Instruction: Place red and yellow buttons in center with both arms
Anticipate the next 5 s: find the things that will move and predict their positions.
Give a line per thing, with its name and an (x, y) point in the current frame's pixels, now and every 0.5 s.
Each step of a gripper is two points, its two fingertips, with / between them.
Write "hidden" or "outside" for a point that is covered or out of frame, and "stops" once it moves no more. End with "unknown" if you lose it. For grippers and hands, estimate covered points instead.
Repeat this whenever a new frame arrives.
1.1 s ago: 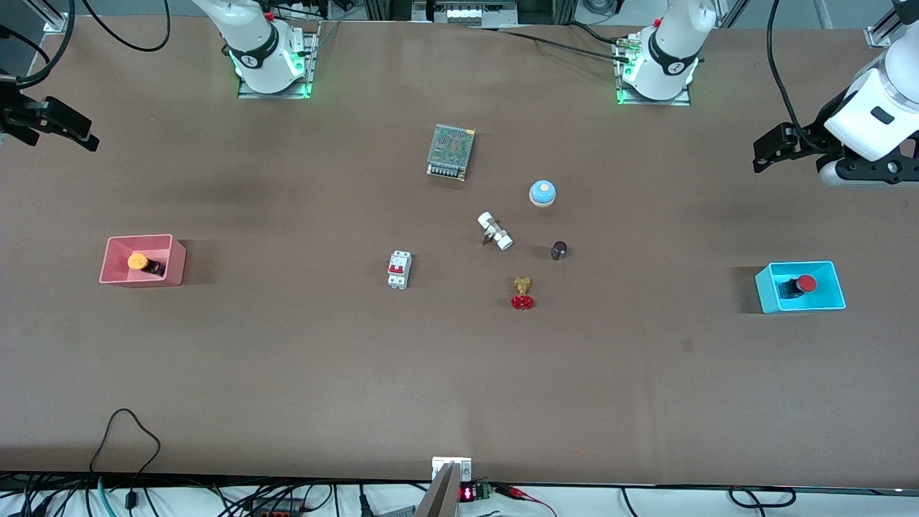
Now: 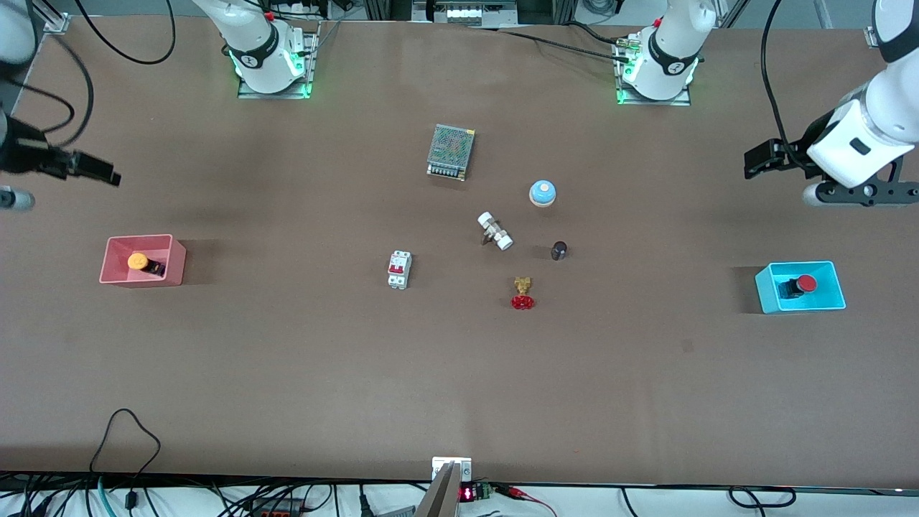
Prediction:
yellow push button: (145, 264) (145, 264) (145, 264) (145, 264) (145, 264) (145, 264) (145, 264) (144, 264) (167, 263) (222, 265) (277, 267)
red push button: (800, 286) (800, 286) (800, 286) (800, 286) (800, 286) (800, 285) (805, 284) (815, 276) (788, 268) (712, 266) (635, 265)
robot's left gripper: (748, 174)/(803, 175) (800, 217)/(859, 212) (816, 269)/(868, 266) (805, 292)/(851, 293) (784, 291)/(823, 292) (789, 295)/(805, 295) (791, 292)/(805, 293) (813, 286)/(827, 287) (790, 270)/(805, 270) (676, 267)/(690, 266) (613, 271)/(626, 271)
robot's right gripper: (67, 175)/(116, 181) (84, 230)/(126, 236) (93, 251)/(135, 254) (104, 260)/(145, 262) (114, 264)/(154, 265) (118, 265)/(156, 265) (127, 266)/(153, 265) (134, 266)/(150, 265) (115, 262)/(131, 260) (118, 262)/(138, 258) (259, 267)/(276, 265)

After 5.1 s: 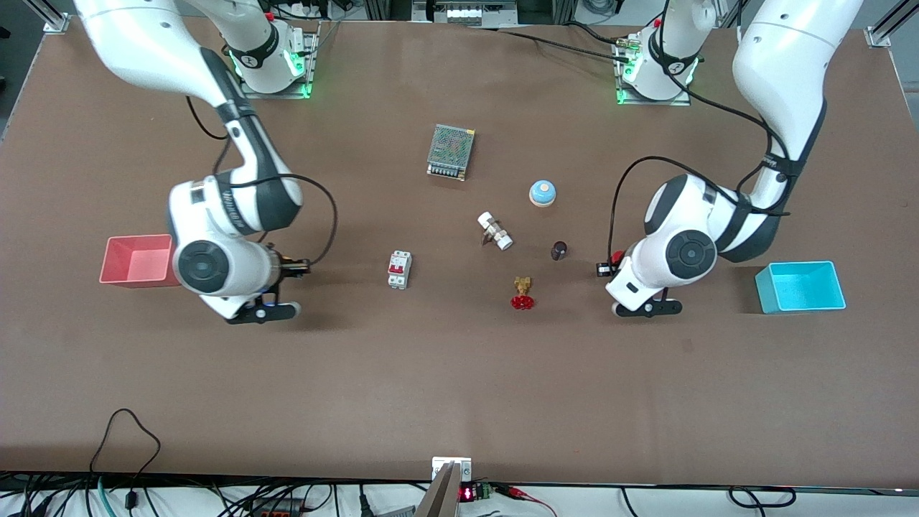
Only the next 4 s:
yellow push button: (293, 267) (318, 274) hidden (323, 277) stops
robot's left gripper: (609, 271)/(622, 271) (598, 268)/(612, 267) (592, 272)/(628, 270) (640, 271)/(686, 273) (705, 226)/(762, 231) (710, 219)/(768, 224) (720, 212)/(777, 216) (740, 190)/(794, 197) (746, 187)/(802, 195)
robot's right gripper: (278, 271)/(294, 269) (302, 275)/(318, 276) (313, 280)/(330, 280) (287, 286)/(329, 290) (213, 244)/(264, 251) (64, 216)/(120, 223) (38, 179)/(96, 186) (47, 170)/(104, 173) (58, 158)/(113, 161)

